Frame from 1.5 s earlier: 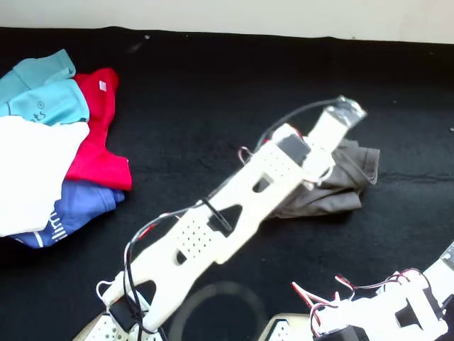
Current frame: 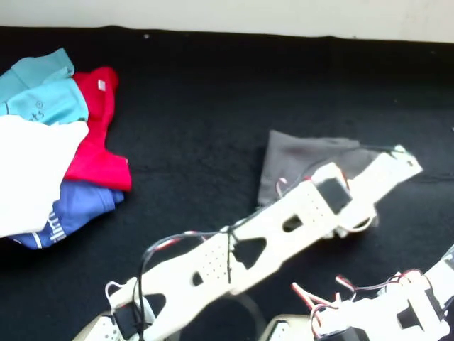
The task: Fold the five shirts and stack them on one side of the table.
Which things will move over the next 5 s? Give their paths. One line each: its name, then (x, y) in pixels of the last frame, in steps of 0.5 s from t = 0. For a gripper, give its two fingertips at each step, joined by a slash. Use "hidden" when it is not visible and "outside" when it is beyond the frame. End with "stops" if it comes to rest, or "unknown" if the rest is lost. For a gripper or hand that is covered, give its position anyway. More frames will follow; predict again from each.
white shirt: (30, 171) (23, 172) (17, 173) (11, 174) hidden hidden hidden hidden hidden hidden hidden
red shirt: (87, 136) (81, 134) (75, 131) (70, 128) (25, 156) (27, 160) (28, 163) stops
dark blue shirt: (60, 206) (56, 206) (52, 206) (48, 205) (4, 226) (11, 233) (13, 236) stops
turquoise shirt: (41, 96) (39, 94) (36, 93) (33, 91) (18, 112) stops
left gripper: (363, 206)/(358, 199) (263, 185)/(254, 181) (163, 163)/(150, 163) (62, 142)/(46, 146) outside outside (34, 144)/(23, 147) (47, 148)/(36, 150) (64, 154)/(54, 155) stops
right gripper: (426, 291)/(431, 297) (426, 290)/(431, 296) (426, 288)/(431, 294) (426, 287)/(431, 293) (410, 237)/(419, 242) (401, 170)/(415, 175) (380, 161)/(396, 166) (367, 156)/(383, 161) (362, 155)/(376, 159) (362, 153)/(370, 155) (360, 144)/(366, 146)

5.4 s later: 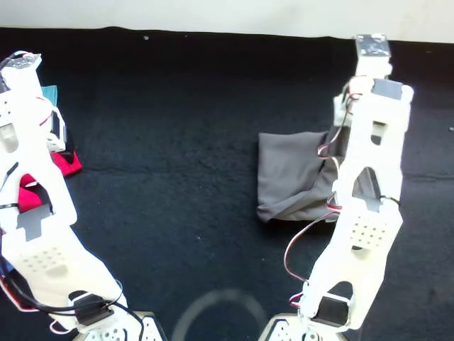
left gripper: (64, 154)/(54, 155) (61, 142)/(50, 143) (118, 141)/(109, 141) (128, 182)/(119, 181) (128, 192)/(121, 191) (129, 202)/(122, 201) (130, 207)/(123, 207) stops
right gripper: (343, 132)/(349, 134) (354, 133)/(360, 135) (338, 126)/(353, 129) (317, 143)/(333, 146) (318, 163)/(331, 165) (319, 183)/(329, 184) (323, 193)/(331, 193) (332, 187)/(341, 187) (341, 180)/(350, 181) (362, 193)/(371, 195) (336, 188)/(345, 189)

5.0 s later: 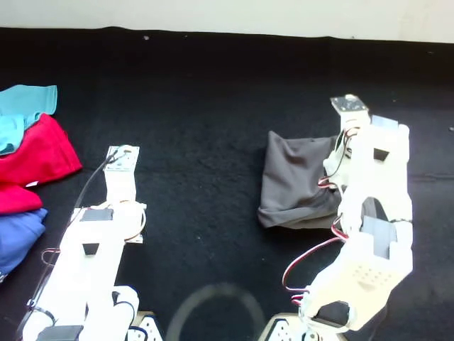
left gripper: (130, 207)/(123, 207) (130, 207)/(123, 207) (130, 207)/(123, 207) (130, 207)/(123, 207) (130, 207)/(123, 207) (130, 207)/(123, 207) (130, 207)/(123, 207) (138, 197)/(130, 196) (190, 152)/(178, 149) (272, 142)/(257, 136) (265, 141)/(254, 136)
right gripper: (336, 188)/(345, 189) (348, 190)/(357, 192) (359, 201)/(368, 203) (364, 193)/(373, 195) (346, 188)/(354, 190) (345, 209)/(353, 211) (352, 218)/(361, 220) (367, 217)/(375, 219) (387, 198)/(395, 201) (373, 218)/(382, 221) (375, 213)/(385, 216)

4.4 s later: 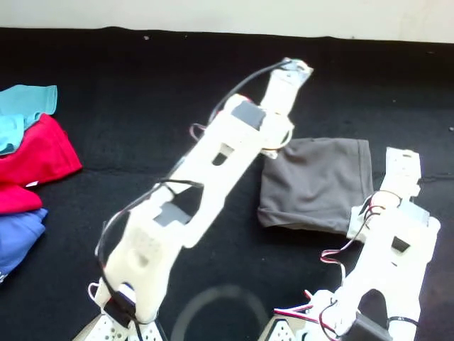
left gripper: (273, 142)/(258, 136) (266, 141)/(254, 136) (259, 140)/(251, 137) (253, 139)/(247, 137) (264, 150)/(255, 146) (276, 160)/(264, 155) (281, 184)/(268, 179) (276, 203)/(264, 198) (270, 209)/(259, 203) (247, 196)/(237, 192) (201, 161)/(188, 158)
right gripper: (372, 219)/(381, 222) (375, 214)/(384, 217) (377, 208)/(388, 212) (379, 203)/(392, 207) (372, 181)/(383, 185) (365, 159)/(374, 162) (363, 156)/(371, 159) (360, 156)/(368, 159) (359, 152)/(367, 155) (355, 151)/(366, 154) (348, 156)/(364, 161)

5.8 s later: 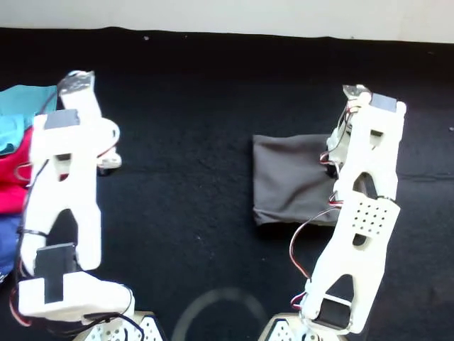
gray shirt: (309, 180) (336, 156) (360, 132) (366, 125) stops
white shirt: hidden hidden hidden hidden hidden hidden hidden hidden hidden (54, 127) (114, 171)
left gripper: (109, 166)/(99, 166) (81, 171)/(72, 173) (76, 173)/(67, 174) (73, 172)/(63, 173) (60, 161)/(48, 164) (43, 148)/(28, 153) outside outside outside (120, 69)/(111, 67) (199, 74)/(189, 69)
right gripper: (330, 172)/(340, 174) (365, 142)/(371, 144) (391, 116)/(397, 118) (398, 108)/(408, 110) (407, 102)/(423, 107) (417, 93)/(435, 100) (410, 98)/(427, 104) (397, 121)/(414, 126) (383, 147)/(399, 152) (370, 184)/(383, 187) (358, 185)/(372, 187)

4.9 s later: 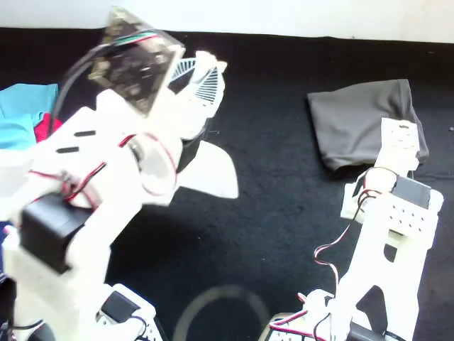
white shirt: (113, 165) (117, 195) (114, 196) (111, 198) (109, 199) (109, 199) (116, 192) (142, 177) (183, 166) (224, 156) (241, 157)
left gripper: (215, 63)/(204, 57) (135, 121)/(128, 119) (114, 132)/(107, 132) (92, 144)/(86, 144) (75, 153)/(69, 153) (75, 153)/(69, 153) (89, 147)/(82, 146) (118, 137)/(111, 136) (142, 140)/(135, 137) (166, 142)/(160, 139) (174, 159)/(169, 155)
right gripper: (370, 185)/(382, 188) (312, 185)/(329, 184) (271, 186)/(287, 182) (230, 188)/(244, 179) (195, 192)/(206, 181) (193, 196)/(198, 191) (219, 169)/(224, 165) (268, 125)/(274, 123) (313, 107)/(319, 107) (358, 88)/(365, 90) (366, 105)/(373, 108)

